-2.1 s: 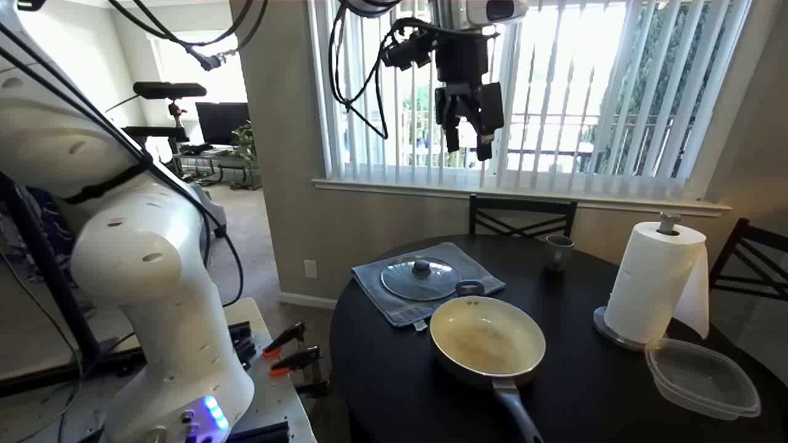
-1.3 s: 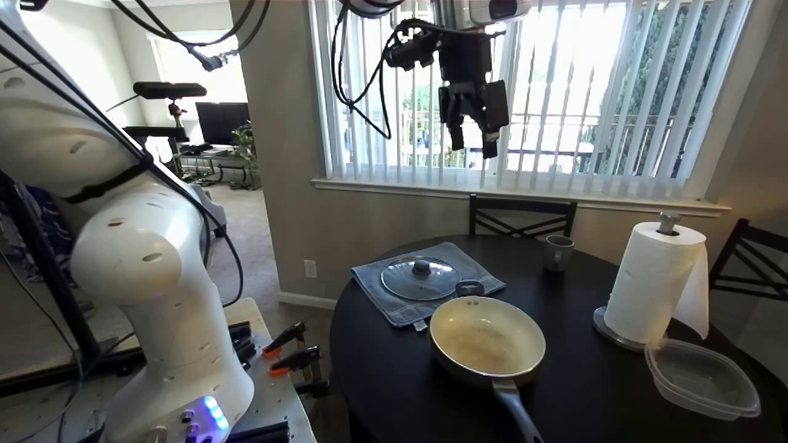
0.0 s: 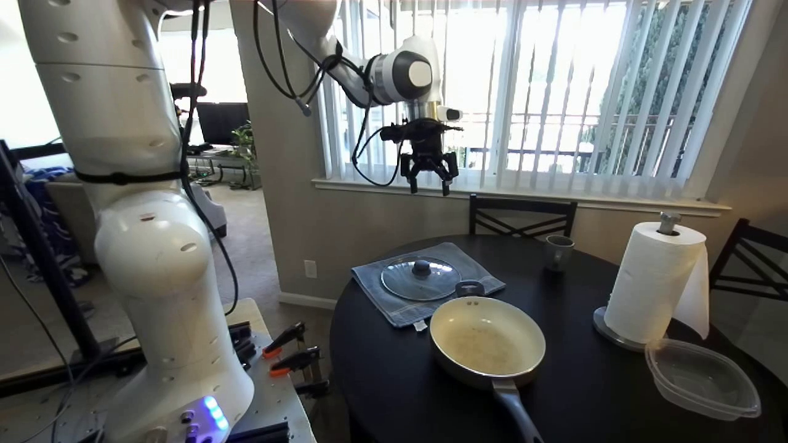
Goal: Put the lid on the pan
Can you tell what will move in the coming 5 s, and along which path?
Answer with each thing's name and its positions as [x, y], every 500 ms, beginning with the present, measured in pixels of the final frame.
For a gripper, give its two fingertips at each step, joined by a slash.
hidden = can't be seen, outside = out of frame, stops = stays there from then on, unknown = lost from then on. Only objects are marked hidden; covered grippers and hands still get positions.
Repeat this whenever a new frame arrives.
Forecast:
gripper: [445, 195]/[416, 194] [441, 200]/[412, 199] [419, 238]/[392, 234] [433, 250]/[408, 247] [439, 261]/[414, 258] [434, 267]/[410, 264] [435, 268]/[411, 264] [435, 267]/[413, 262] [433, 270]/[411, 263] stops

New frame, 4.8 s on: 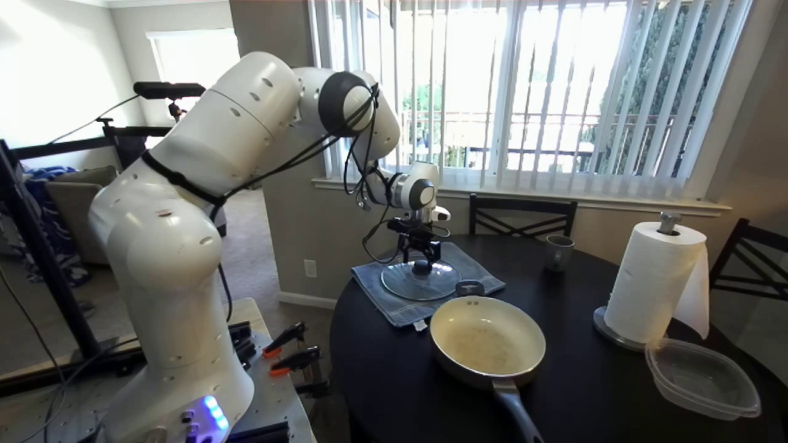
glass lid with black knob: [420, 278] [420, 278] [420, 278] [420, 278] [418, 273] [416, 260] [426, 257] [440, 274] [450, 295] [464, 308] [477, 318]
gripper: [429, 272]/[407, 264] [429, 273]/[408, 265] [430, 274]/[410, 267] [429, 272]/[416, 267] [428, 270]/[415, 266] [421, 252]/[408, 248] [435, 247]/[422, 241] [449, 271]/[436, 261] [455, 296]/[442, 284] [472, 302]/[461, 289] [481, 312]/[472, 299]

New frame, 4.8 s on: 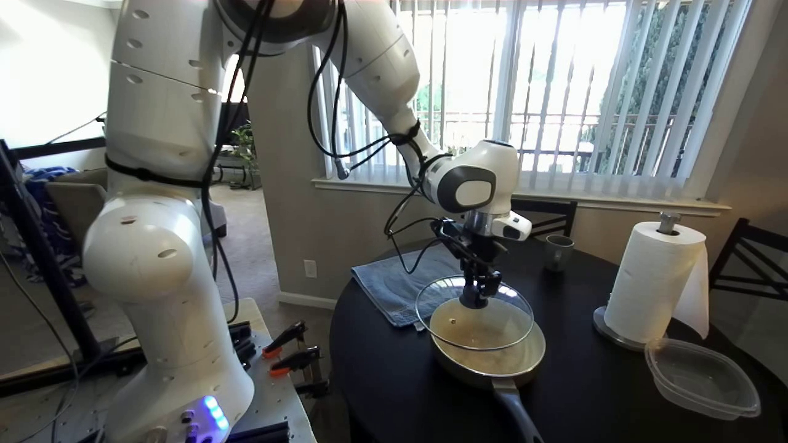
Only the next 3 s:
glass lid with black knob: [474, 311] [481, 329] [484, 330] stops
gripper: [479, 305]/[469, 292] [485, 323]/[476, 309] [497, 322]/[488, 309] [496, 322]/[488, 309] [493, 322]/[483, 306] [491, 314]/[478, 293] [491, 309]/[477, 288]

